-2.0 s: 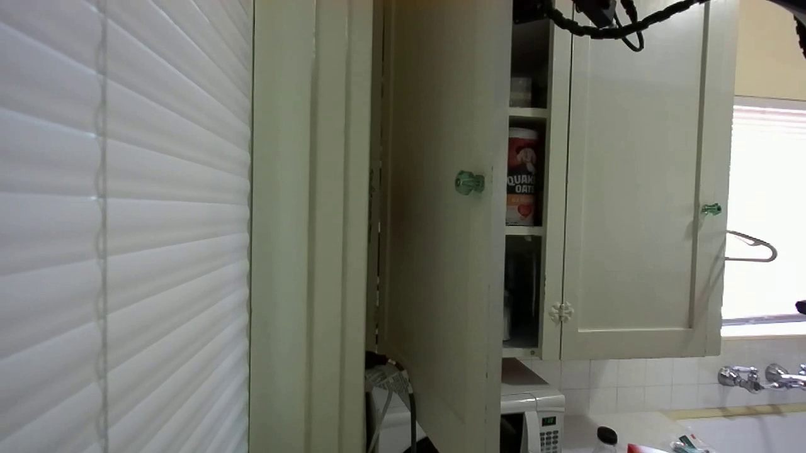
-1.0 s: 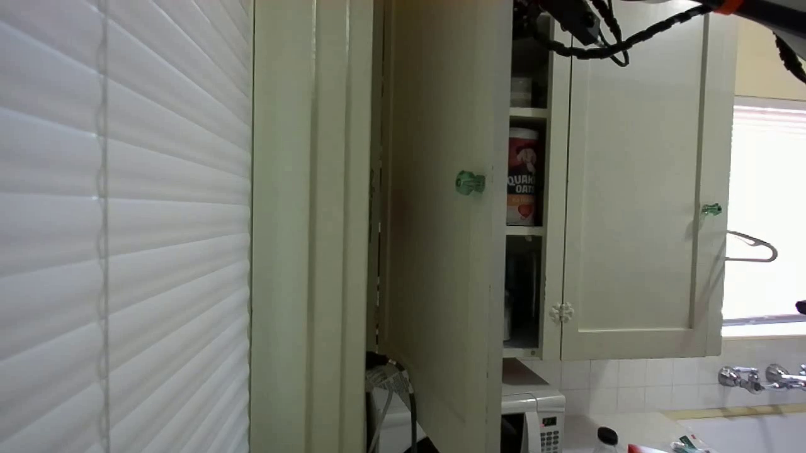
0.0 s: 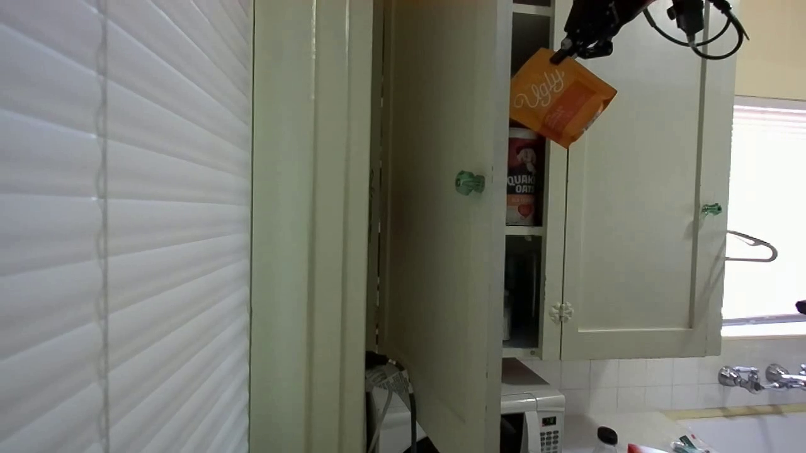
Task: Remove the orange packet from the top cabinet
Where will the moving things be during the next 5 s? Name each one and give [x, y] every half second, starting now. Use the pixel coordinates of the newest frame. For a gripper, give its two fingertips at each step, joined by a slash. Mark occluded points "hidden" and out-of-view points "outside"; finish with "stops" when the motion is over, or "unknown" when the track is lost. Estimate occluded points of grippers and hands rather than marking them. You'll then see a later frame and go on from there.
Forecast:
orange packet: [562, 98] [562, 94] [550, 105] [541, 125] [543, 135] [560, 170] [565, 238] [568, 267] [557, 307] [542, 344] [529, 370]
gripper: [553, 67]/[553, 67] [558, 61]/[558, 60] [543, 81]/[543, 81] [539, 96]/[539, 95] [539, 104]/[539, 104] [558, 133]/[558, 133] [563, 210]/[563, 209] [566, 242]/[566, 242] [553, 270]/[553, 270] [537, 335]/[537, 335] [526, 351]/[525, 351]

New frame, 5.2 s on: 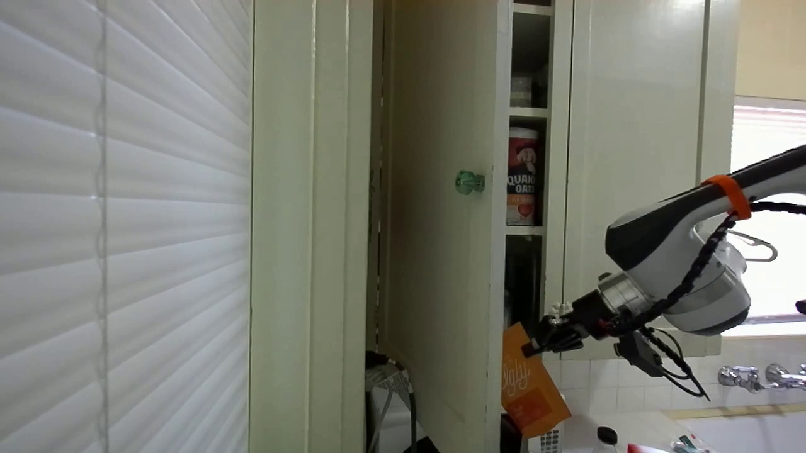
orange packet: [524, 380] [524, 382] [518, 396] [505, 436] [496, 452] [495, 450] [492, 447] [491, 451] hidden hidden hidden
gripper: [524, 353]/[524, 353] [524, 356]/[524, 355] [520, 369]/[519, 369] [508, 417]/[508, 417] [498, 438]/[498, 438] [495, 433]/[495, 433] [497, 419]/[497, 419] [500, 436]/[499, 436] outside outside [511, 444]/[499, 450]

